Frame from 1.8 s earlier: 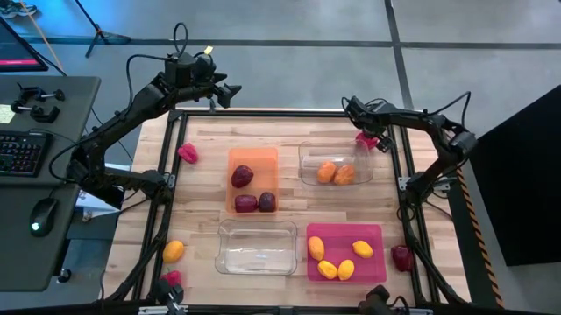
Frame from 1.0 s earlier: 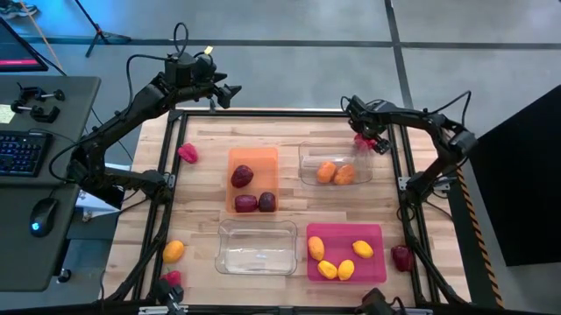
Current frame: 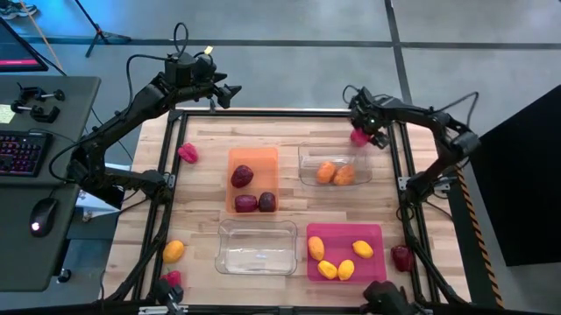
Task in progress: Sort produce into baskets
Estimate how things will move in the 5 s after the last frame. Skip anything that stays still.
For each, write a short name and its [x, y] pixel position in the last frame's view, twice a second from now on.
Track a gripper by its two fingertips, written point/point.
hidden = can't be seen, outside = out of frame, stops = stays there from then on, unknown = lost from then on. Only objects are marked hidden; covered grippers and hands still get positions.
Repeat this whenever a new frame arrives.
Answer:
red bell pepper: [360, 136] [341, 152] [322, 168] [289, 227] [278, 240] [276, 233] [272, 243] [250, 241] stops
robot's left gripper: [227, 76]/[240, 87] [238, 91]/[249, 98] [265, 142]/[273, 149] [243, 157]/[241, 170] [231, 196]/[222, 220] [238, 196]/[230, 220] [239, 192]/[233, 214] [243, 198]/[241, 219] [196, 243]/[203, 266] [165, 262]/[170, 286] [180, 268]/[167, 292]
robot's right gripper: [357, 132]/[367, 141] [361, 102]/[373, 108] [311, 166]/[316, 159] [278, 230]/[280, 222] [266, 245]/[270, 232] [265, 237]/[268, 219] [264, 244]/[269, 222] [280, 221]/[285, 199] [309, 195]/[323, 176] [303, 208]/[315, 188] [298, 214]/[310, 194]

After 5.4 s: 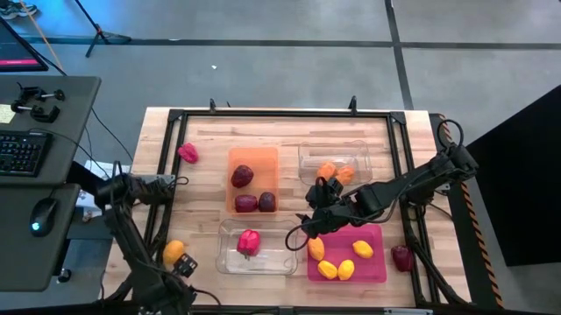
red bell pepper: hidden hidden [175, 283] hidden hidden [237, 234] [267, 249] [276, 254] stops
robot's left gripper: [180, 274]/[162, 294] [180, 274]/[162, 294] [179, 273]/[161, 292] [182, 266]/[166, 285] [176, 268]/[168, 285] [238, 224]/[239, 243] [272, 249]/[272, 267] [272, 240]/[273, 263] [256, 231]/[264, 249] [219, 157]/[234, 174] [203, 153]/[222, 149]
robot's right gripper: [297, 214]/[309, 194] [297, 214]/[309, 194] [297, 214]/[309, 195] [296, 215]/[308, 195] [297, 214]/[310, 195] [298, 214]/[310, 194] [299, 211]/[311, 190] [306, 207]/[318, 185] [313, 198]/[324, 174] [314, 163]/[329, 142] [311, 120]/[329, 108]

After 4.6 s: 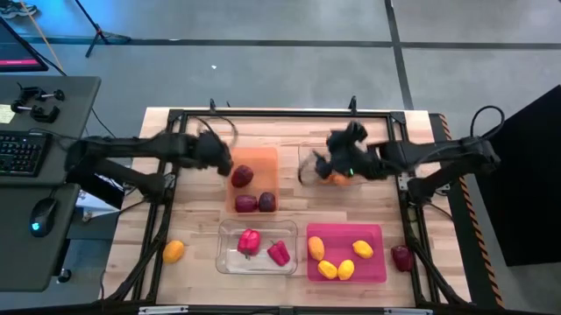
red bell pepper: hidden hidden [188, 153] [188, 153] [188, 153] [188, 153] [190, 153] [190, 152] hidden [234, 149] [248, 208]
robot's left gripper: [207, 152]/[226, 163] [197, 150]/[216, 144] [179, 156]/[196, 146] [180, 154]/[197, 143] [181, 156]/[198, 145] [180, 154]/[197, 143] [176, 156]/[193, 145] [181, 156]/[197, 146] [194, 139]/[204, 134] [240, 140]/[248, 141] [248, 222]/[254, 230]
robot's right gripper: [314, 152]/[331, 133] [311, 118]/[329, 106] [312, 119]/[328, 104] [313, 119]/[327, 103] [313, 119]/[327, 103] [313, 120]/[326, 103] [313, 120]/[326, 103] [313, 120]/[326, 103] [314, 121]/[326, 103] [315, 123]/[327, 105] [307, 146]/[311, 128]

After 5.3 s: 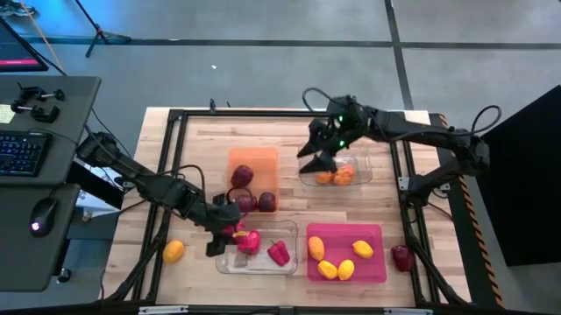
red bell pepper: [234, 228] [242, 227] [260, 233] [269, 236] stops
yellow-orange mango: [174, 251] [174, 251] [174, 251] [174, 251] [174, 251] [174, 251] [172, 253] [173, 257] [204, 233] [259, 226] [316, 232]
robot's left gripper: [237, 226]/[237, 241] [244, 222]/[242, 238] [261, 227]/[259, 247] [252, 225]/[253, 248] [184, 237]/[197, 256] [169, 236]/[179, 255] [167, 238]/[179, 256] [173, 251]/[181, 262] [196, 254]/[199, 262] [254, 216]/[256, 227] [324, 229]/[327, 238]
robot's right gripper: [301, 170]/[299, 156] [302, 230]/[307, 211] [309, 253]/[317, 233] [317, 251]/[324, 229] [319, 244]/[325, 220] [313, 236]/[321, 213] [312, 235]/[321, 212] [312, 235]/[321, 212] [314, 238]/[322, 215] [327, 246]/[332, 221] [336, 235]/[340, 210]

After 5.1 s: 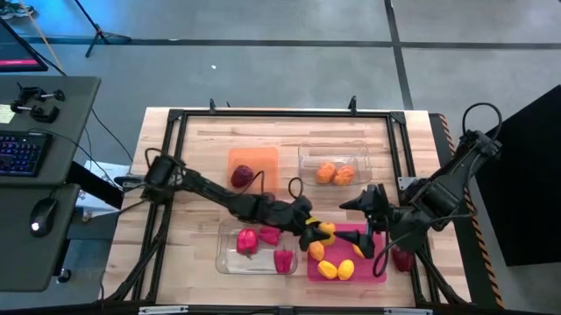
yellow-orange mango: [325, 233] [330, 228] [352, 251] stops
robot's left gripper: [326, 229]/[329, 238] [331, 223]/[334, 233] [324, 218]/[325, 235] [262, 178]/[269, 193] [248, 184]/[250, 196] stops
robot's right gripper: [335, 232]/[340, 207] [334, 230]/[340, 205] [339, 232]/[343, 207] [371, 233]/[382, 216] [396, 256]/[413, 244] [396, 263]/[408, 246] [401, 265]/[407, 244] [396, 262]/[400, 240] [395, 262]/[406, 243] [393, 266]/[408, 251] [393, 268]/[410, 254]

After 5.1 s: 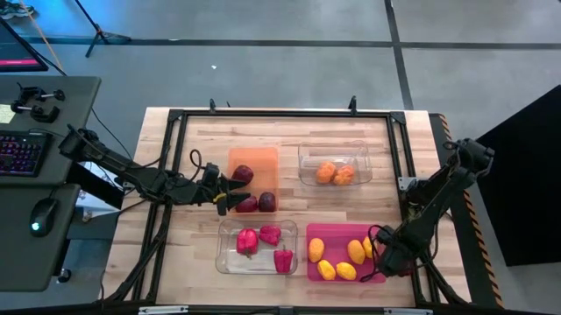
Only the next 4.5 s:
dark red apple: [403, 263] [402, 264] [384, 252] [339, 222] [295, 191] [268, 172] [263, 167] [257, 186] stops
robot's left gripper: [245, 184]/[250, 195] [245, 184]/[250, 195] [245, 185]/[250, 194] [233, 163]/[225, 168] [236, 166]/[230, 173] [234, 163]/[226, 175] [209, 149]/[197, 165] [209, 150]/[198, 165] [223, 154]/[217, 171] [232, 144]/[231, 156]
robot's right gripper: [392, 268]/[409, 254] [388, 269]/[405, 255] [398, 266]/[408, 255] [353, 224]/[365, 212] [274, 188]/[284, 178] [262, 175]/[272, 171] [259, 160]/[270, 158] [251, 157]/[259, 151] [281, 165]/[285, 152] [331, 159]/[336, 146]

